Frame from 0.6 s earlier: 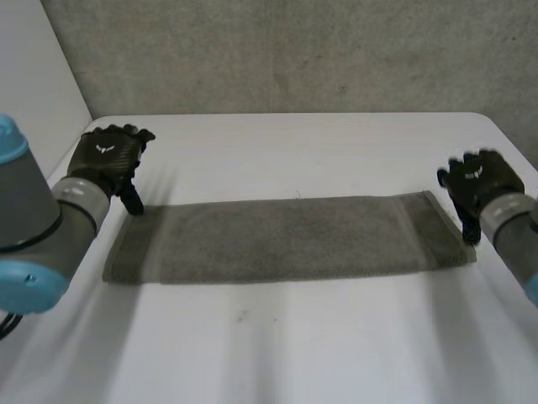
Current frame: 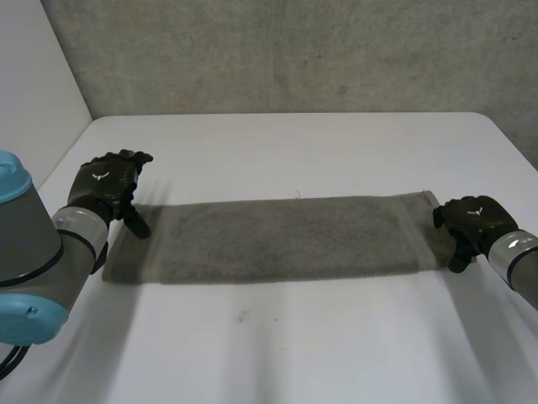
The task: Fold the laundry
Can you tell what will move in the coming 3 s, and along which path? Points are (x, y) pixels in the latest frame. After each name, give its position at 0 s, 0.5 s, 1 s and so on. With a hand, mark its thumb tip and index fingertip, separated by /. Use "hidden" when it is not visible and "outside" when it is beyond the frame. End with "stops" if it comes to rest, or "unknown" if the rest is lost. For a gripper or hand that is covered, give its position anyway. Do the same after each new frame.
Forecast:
gray towel: (288, 239) (331, 247) (323, 252) (320, 254) (310, 253) (294, 255) (294, 260)
left robot hand: (145, 235)/(150, 158) (146, 237)/(151, 160) (153, 243)/(160, 167) (198, 253)/(214, 175) (230, 256)/(249, 177) (224, 247)/(237, 165) (240, 242)/(251, 157)
right robot hand: (455, 268)/(437, 223) (536, 226)/(525, 189) (334, 256)/(320, 237) (332, 279)/(318, 258) (350, 282)/(335, 257) (281, 263)/(263, 220) (319, 252)/(299, 173)

